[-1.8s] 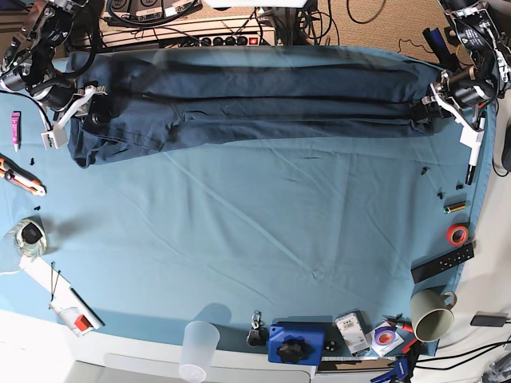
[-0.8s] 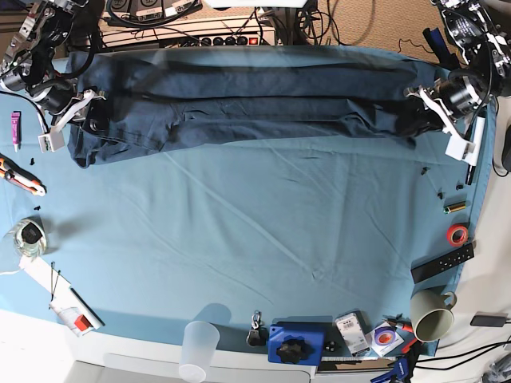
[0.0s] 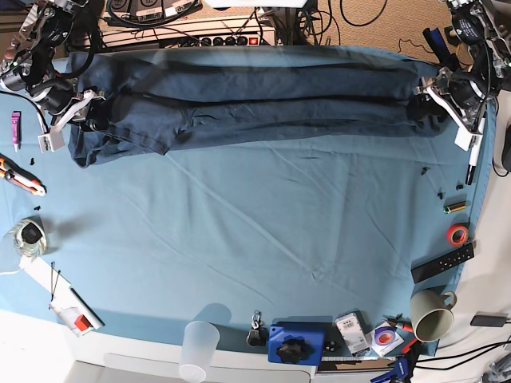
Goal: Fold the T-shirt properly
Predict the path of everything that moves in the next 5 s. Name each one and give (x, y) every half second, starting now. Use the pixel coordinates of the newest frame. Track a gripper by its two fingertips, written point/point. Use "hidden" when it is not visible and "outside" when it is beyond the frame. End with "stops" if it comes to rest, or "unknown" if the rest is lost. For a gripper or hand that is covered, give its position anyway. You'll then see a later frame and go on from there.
dark blue T-shirt: (240, 105) (240, 105) (240, 105) (239, 105) (228, 105) (211, 106) (198, 107) (193, 107) stops
robot's left gripper: (429, 122)/(410, 120) (442, 123)/(421, 125) (418, 116)/(405, 120) (410, 114)/(409, 115) (400, 129)/(398, 129) (293, 125)/(290, 124) (235, 119)/(232, 117) (233, 132)/(226, 128) (236, 146)/(222, 137) (250, 114)/(249, 114) (251, 103)/(250, 103)
robot's right gripper: (110, 119)/(100, 120) (110, 119)/(100, 120) (110, 119)/(100, 120) (110, 119)/(100, 120) (110, 119)/(100, 120) (110, 119)/(100, 120) (110, 119)/(100, 120) (109, 121)/(99, 123) (109, 123)/(99, 124) (110, 122)/(99, 124) (98, 130)/(88, 133)

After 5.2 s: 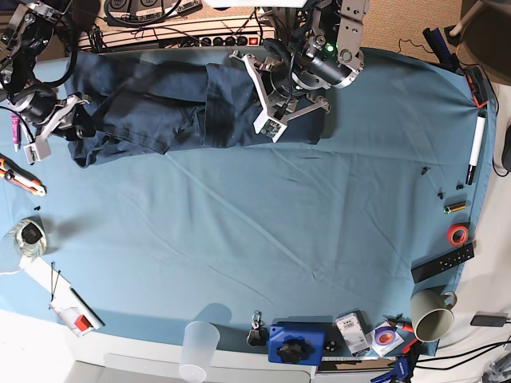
dark blue T-shirt: (192, 107) (192, 107) (192, 107) (192, 107) (186, 111) (156, 130) (163, 137) (187, 139) (201, 135) (204, 131) (207, 130)
robot's left gripper: (250, 103)/(250, 103) (250, 104)/(249, 103) (250, 105)/(249, 104) (249, 106)/(248, 105) (251, 105)/(250, 104) (273, 110)/(272, 110) (338, 123)/(337, 123) (402, 128)/(401, 128) (409, 125)/(408, 125) (409, 125)/(408, 125) (397, 126)/(396, 126)
robot's right gripper: (96, 125)/(85, 129) (85, 130)/(65, 134) (87, 113)/(75, 109) (114, 121)/(104, 118) (125, 122)/(124, 122) (86, 153)/(85, 152) (100, 178)/(98, 179) (164, 172)/(162, 173) (204, 163)/(202, 164) (170, 141)/(168, 143) (201, 142)/(199, 143)

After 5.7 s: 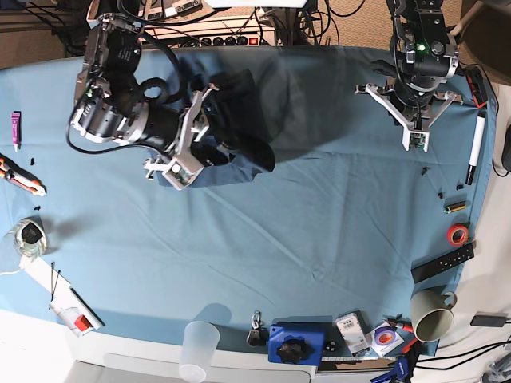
robot's left gripper: (398, 126)/(397, 126) (398, 125)/(397, 125) (398, 125)/(397, 125) (398, 124)/(397, 124) (398, 125)/(397, 125) (398, 127)/(397, 127) (396, 130)/(395, 130) (409, 126)/(408, 126) (408, 78)/(407, 78) (389, 18)/(388, 18) outside
robot's right gripper: (233, 139)/(223, 151) (178, 124)/(166, 132) (190, 86)/(180, 93) (179, 125)/(168, 133) (214, 102)/(206, 107) (207, 136)/(200, 143) (223, 138)/(215, 144) (175, 140)/(175, 140) (138, 81)/(137, 81) (136, 4)/(136, 4) outside

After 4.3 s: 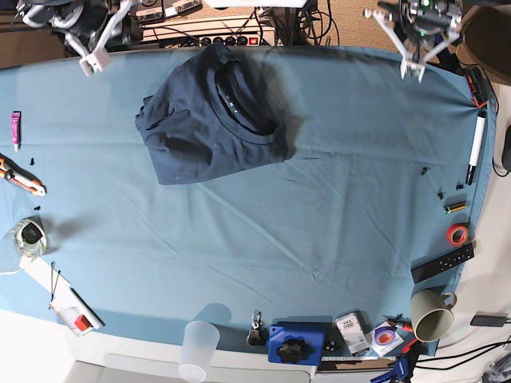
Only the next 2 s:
robot's left gripper: (403, 43)/(402, 42) outside outside (359, 9)/(358, 9) (351, 19)/(350, 19)
robot's right gripper: (141, 30)/(140, 31) outside outside (195, 18)/(195, 18) (183, 18)/(183, 18)

